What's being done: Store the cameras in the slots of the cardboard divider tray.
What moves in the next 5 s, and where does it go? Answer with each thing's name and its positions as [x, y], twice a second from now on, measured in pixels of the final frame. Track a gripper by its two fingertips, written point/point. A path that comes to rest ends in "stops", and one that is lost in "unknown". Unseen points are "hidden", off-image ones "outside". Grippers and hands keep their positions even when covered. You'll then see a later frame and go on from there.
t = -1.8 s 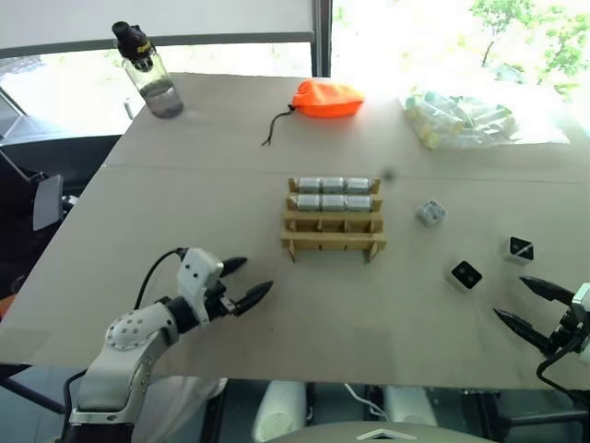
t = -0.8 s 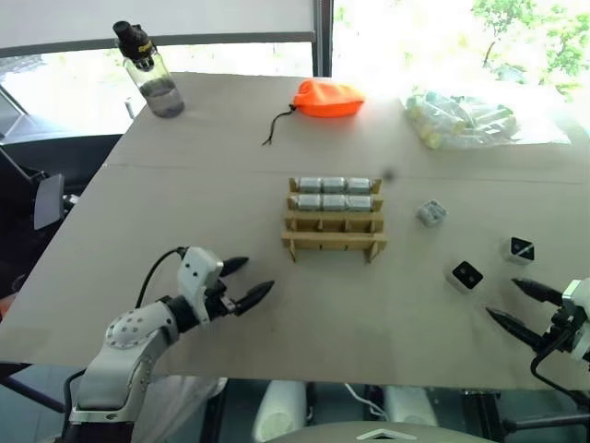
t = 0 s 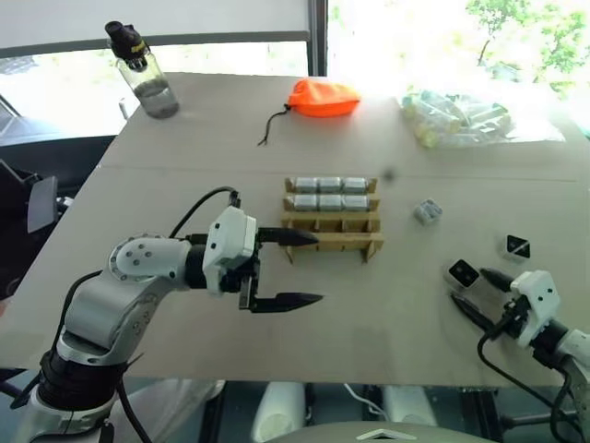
small silver and black camera: [464, 276] [428, 260] [393, 245] [355, 231] [345, 231] [323, 211] [310, 201] [307, 208] [306, 213] [305, 219] [305, 220]
left gripper: [320, 241]/[324, 297] [332, 227]/[339, 275] [344, 213]/[354, 254] [351, 208]/[363, 242] [348, 216]/[357, 239] [330, 197]/[337, 218] [317, 188]/[324, 210] [313, 196]/[320, 218] [312, 201]/[320, 223] [311, 207]/[321, 228] [317, 205]/[319, 235]
right gripper: [479, 269]/[450, 293] [439, 251]/[422, 274] [398, 233]/[393, 255] [355, 216]/[360, 239] [345, 217]/[349, 240] [362, 207]/[355, 244] [397, 237]/[378, 279] [415, 263]/[391, 301] [415, 265]/[392, 304] stops

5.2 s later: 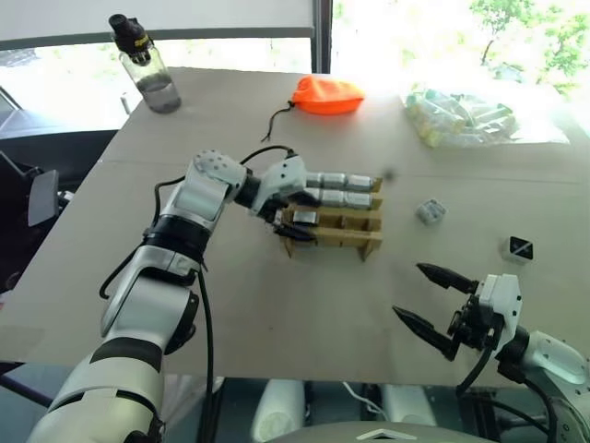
small silver and black camera: [518, 250] [518, 250] [515, 249] [514, 248] [454, 200] [371, 214] [348, 213] [346, 210] [346, 208] [334, 207] [326, 207]
left gripper: [320, 202]/[317, 239] [336, 174]/[333, 222] [313, 186]/[319, 237] [312, 194]/[315, 246] [324, 173]/[327, 218] [343, 176]/[343, 216] [351, 186]/[351, 225] [345, 196]/[349, 225] [345, 197]/[352, 221] [336, 197]/[344, 220] [327, 197]/[335, 221]
right gripper: [416, 264]/[393, 305] [497, 225]/[454, 241] [518, 246]/[494, 255] [521, 244]/[501, 251] [460, 187]/[442, 209] [370, 202]/[369, 222] [345, 202]/[349, 222] [343, 194]/[347, 220] [355, 187]/[356, 233] [398, 230]/[383, 273] [426, 255]/[402, 294]

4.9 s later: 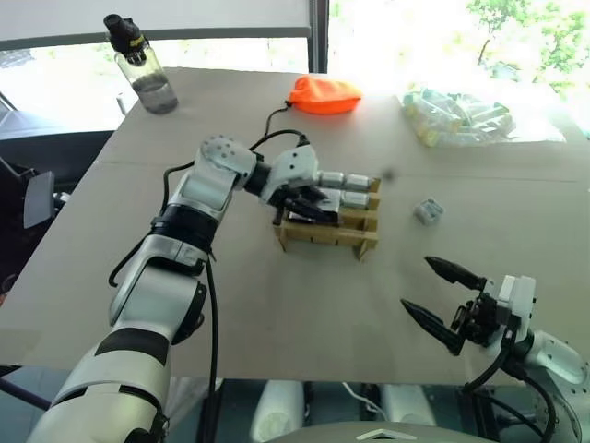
small silver and black camera: [326, 206] [325, 211] [324, 216] stops
plastic-wrapped silver camera: [428, 211] [427, 211] [426, 210] [425, 209] [426, 207] [394, 212] [368, 212] [367, 214] [365, 208] [362, 204] [359, 209]
left gripper: [328, 197]/[336, 220] [323, 197]/[327, 227] [317, 196]/[318, 235] [309, 195]/[308, 241] [319, 194]/[322, 238] [355, 187]/[360, 226] [373, 192]/[373, 225] [373, 199]/[377, 221] [368, 193]/[374, 215] [366, 189]/[372, 209] [364, 195]/[369, 215]
right gripper: [424, 258]/[401, 299] [434, 243]/[407, 275] [443, 228]/[412, 251] [446, 210]/[416, 228] [438, 199]/[418, 219] [397, 198]/[394, 223] [368, 198]/[371, 221] [373, 208]/[373, 231] [402, 235]/[386, 264] [428, 253]/[399, 287] [430, 254]/[402, 288]

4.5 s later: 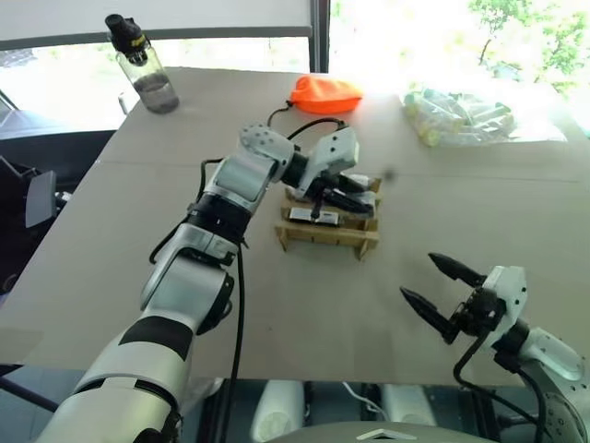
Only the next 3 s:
plastic-wrapped silver camera: [362, 204] [359, 209] [356, 215] [353, 220] [354, 220] stops
left gripper: [366, 189]/[372, 209] [364, 195]/[369, 215] [361, 201]/[365, 220] [360, 208]/[361, 228] [360, 204]/[357, 239] [300, 206]/[310, 244] [257, 220]/[278, 253]
right gripper: [428, 253]/[399, 287] [430, 254]/[402, 288] [432, 256]/[405, 290] [432, 257]/[406, 291] [430, 259]/[405, 295] [445, 260]/[422, 297] [458, 267]/[437, 303]

